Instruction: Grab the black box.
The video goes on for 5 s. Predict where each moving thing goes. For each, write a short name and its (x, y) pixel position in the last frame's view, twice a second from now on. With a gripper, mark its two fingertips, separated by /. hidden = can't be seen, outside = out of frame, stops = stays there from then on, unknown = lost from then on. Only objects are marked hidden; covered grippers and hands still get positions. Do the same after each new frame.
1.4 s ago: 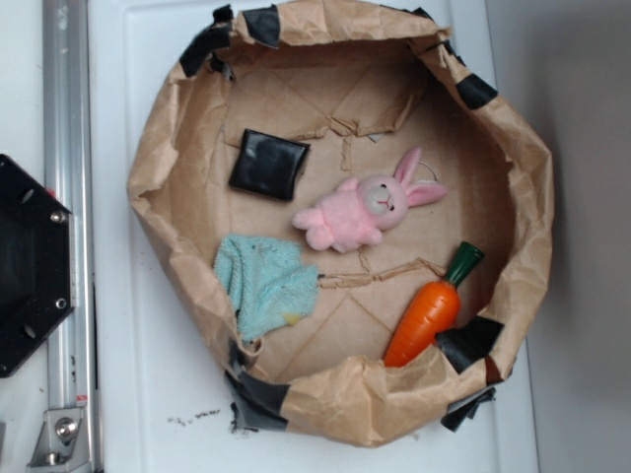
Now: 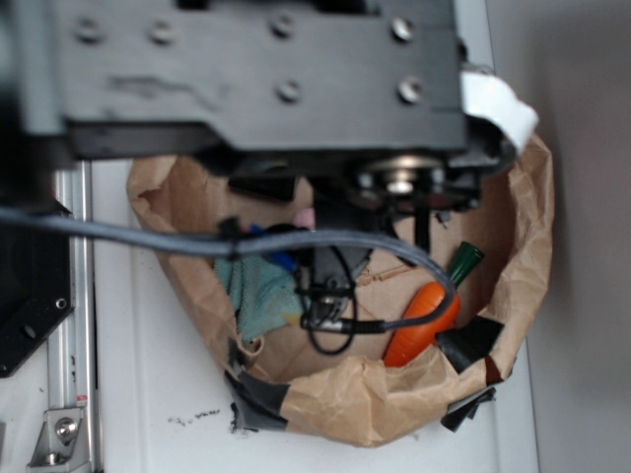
teal cloth: (265, 285) (265, 285) (265, 285) (265, 285) (265, 285) (265, 285) (265, 285) (265, 285) (265, 285) (264, 291) (267, 298)
gripper: (320, 163)/(394, 166) (299, 141)/(365, 159) (286, 128)/(347, 156) (284, 130)/(345, 157) (273, 170)/(336, 188) (254, 141)/(317, 156) (244, 116)/(301, 141) (246, 114)/(303, 135) (258, 123)/(315, 138) (255, 177)/(310, 195) (263, 196)/(315, 222)

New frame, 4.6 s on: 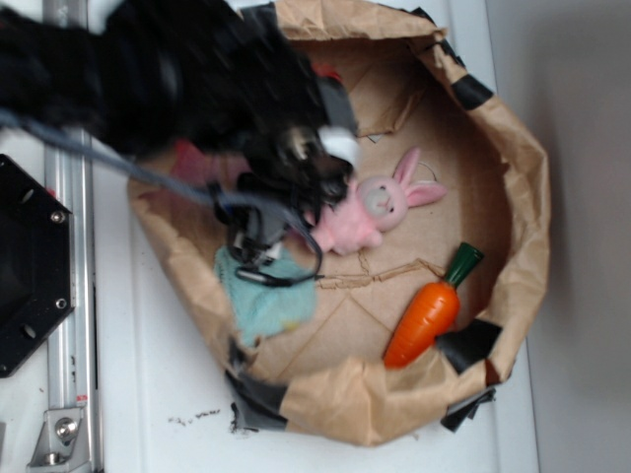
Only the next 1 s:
gripper: (254, 187)/(309, 207) (261, 195)/(313, 222) (252, 191)/(302, 223)

